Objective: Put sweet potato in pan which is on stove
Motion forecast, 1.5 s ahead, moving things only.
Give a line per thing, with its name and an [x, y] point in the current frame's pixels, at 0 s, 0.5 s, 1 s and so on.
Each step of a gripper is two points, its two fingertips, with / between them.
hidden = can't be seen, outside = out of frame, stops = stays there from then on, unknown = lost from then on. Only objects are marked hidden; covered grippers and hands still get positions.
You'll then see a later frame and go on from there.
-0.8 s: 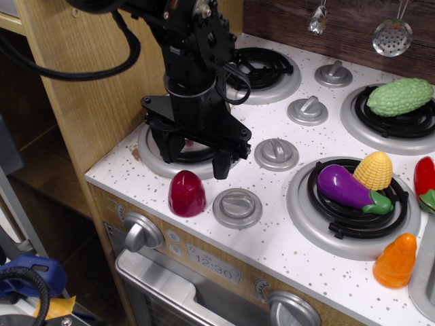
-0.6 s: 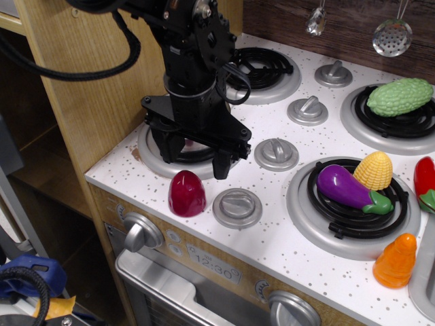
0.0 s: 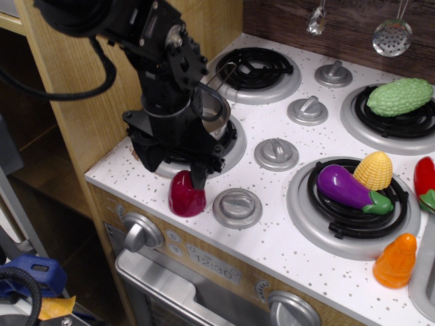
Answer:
dark red toy sweet potato: [187, 194] [183, 192] [181, 191] [166, 139]
black robot gripper: [151, 170]/[198, 188] [160, 188]/[201, 204] [161, 191]/[199, 206] [148, 143]/[186, 160]

